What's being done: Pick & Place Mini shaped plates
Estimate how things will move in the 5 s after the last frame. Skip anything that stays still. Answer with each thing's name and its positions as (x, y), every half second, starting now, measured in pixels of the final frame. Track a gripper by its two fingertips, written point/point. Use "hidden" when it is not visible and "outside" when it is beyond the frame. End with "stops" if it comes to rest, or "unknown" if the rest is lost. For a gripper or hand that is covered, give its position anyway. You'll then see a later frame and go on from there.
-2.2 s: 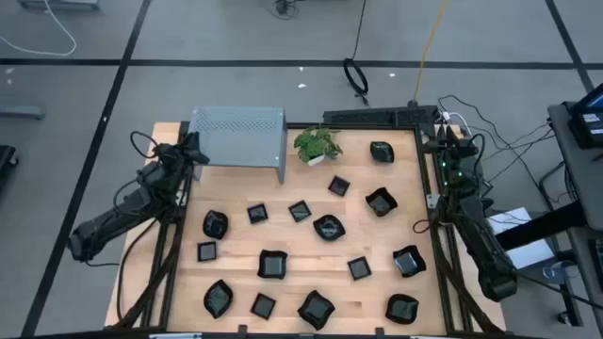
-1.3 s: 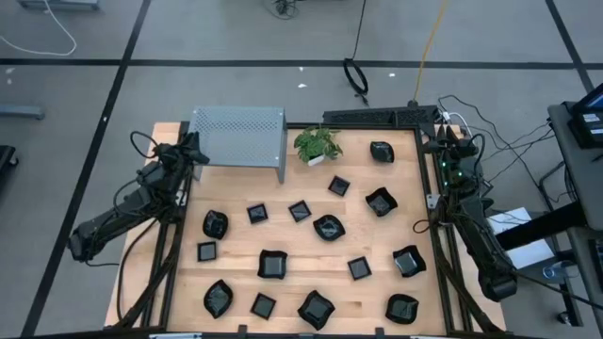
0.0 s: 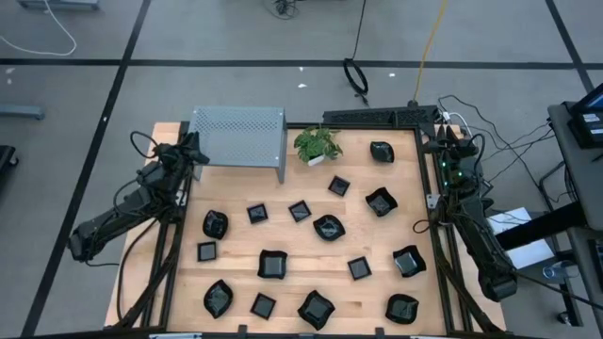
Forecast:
robot's left gripper: (195, 133)/(199, 133) (195, 133)/(199, 133) (195, 133)/(199, 133) (195, 133)/(199, 133) (195, 133)/(199, 133) (195, 133)/(199, 133) (194, 131)/(198, 131) (200, 132)/(203, 132) (190, 134)/(190, 138) (206, 119)/(207, 124) (265, 152)/(266, 158)

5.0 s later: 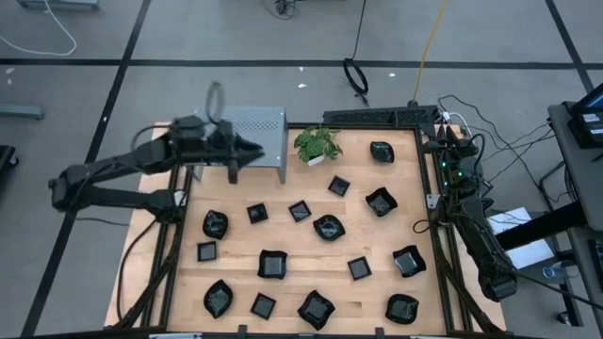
black wavy bowl: (215, 224) (215, 224) (215, 224) (215, 224) (214, 224) (212, 225) (226, 214) (213, 171) (207, 156) (202, 140) (200, 134)
robot's left gripper: (265, 152)/(266, 158) (249, 192)/(253, 196) (228, 217)/(234, 220) (220, 227)/(227, 231) (214, 223)/(226, 230) (216, 231)/(216, 231) (230, 219)/(230, 219) (247, 164)/(247, 164) (226, 141)/(227, 141) (208, 141)/(210, 142) (218, 137)/(229, 143)

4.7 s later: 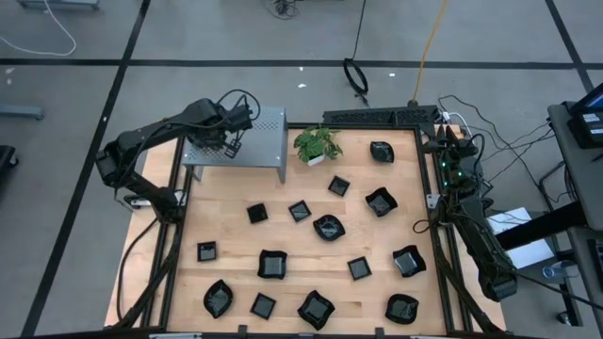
small black square plate: (257, 213) (257, 213) (257, 213) (257, 214) (256, 215) (256, 218) (255, 223) (254, 226) hidden hidden (256, 226)
robot's left gripper: (207, 140)/(211, 143) (237, 142)/(249, 150) (260, 171)/(267, 185) (257, 205)/(264, 218) (258, 216)/(265, 228) (259, 219)/(264, 227) (269, 229)/(269, 229) (261, 228)/(262, 230) (251, 229)/(256, 239) (255, 229)/(258, 235) (260, 225)/(260, 225)

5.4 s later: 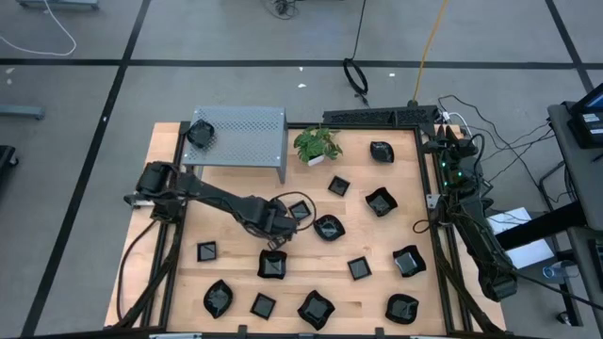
small black square plate: (256, 223) (246, 196) (235, 169) (227, 148) hidden hidden hidden hidden (229, 137) stops
robot's left gripper: (264, 224)/(264, 224) (283, 195)/(283, 196) (273, 149)/(273, 150) (239, 142)/(239, 142) (234, 139)/(236, 141) (245, 131)/(252, 142) (271, 159)/(276, 173) (277, 200)/(282, 214) (269, 269)/(266, 284) (275, 267)/(273, 282) (275, 272)/(275, 276)

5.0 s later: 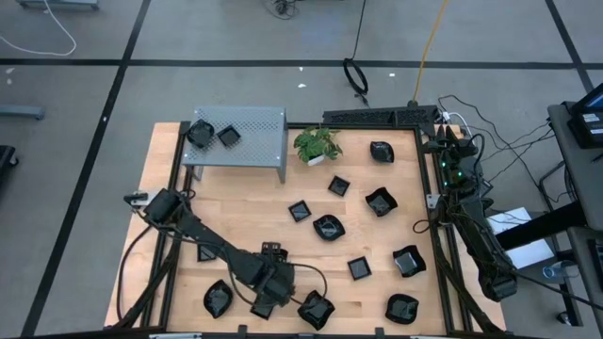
black wavy square bowl: (272, 265) (274, 213) (275, 162) (258, 133) (257, 127) stops
robot's left gripper: (275, 272)/(275, 276) (283, 261)/(283, 262) (285, 173)/(286, 174) (268, 145)/(268, 145) (264, 137)/(264, 138) (270, 133)/(271, 144) (278, 150)/(285, 161) (256, 221)/(266, 229) (227, 281)/(240, 288) (213, 295)/(227, 298) (216, 293)/(231, 292)

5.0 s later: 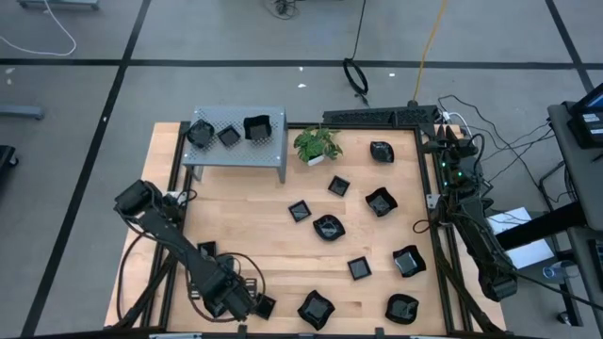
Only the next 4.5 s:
black wavy bowl: (218, 299) (218, 299) (217, 297) (226, 289) (245, 243) (256, 173) (240, 124) (214, 116) (202, 121) (199, 124)
robot's left gripper: (216, 293)/(231, 292) (221, 290)/(235, 289) (216, 287)/(229, 287) (233, 290)/(234, 290) (263, 257)/(264, 257) (273, 178)/(274, 179) (251, 124)/(251, 124) (218, 121)/(218, 122) (205, 135)/(206, 136) (201, 139)/(202, 140)

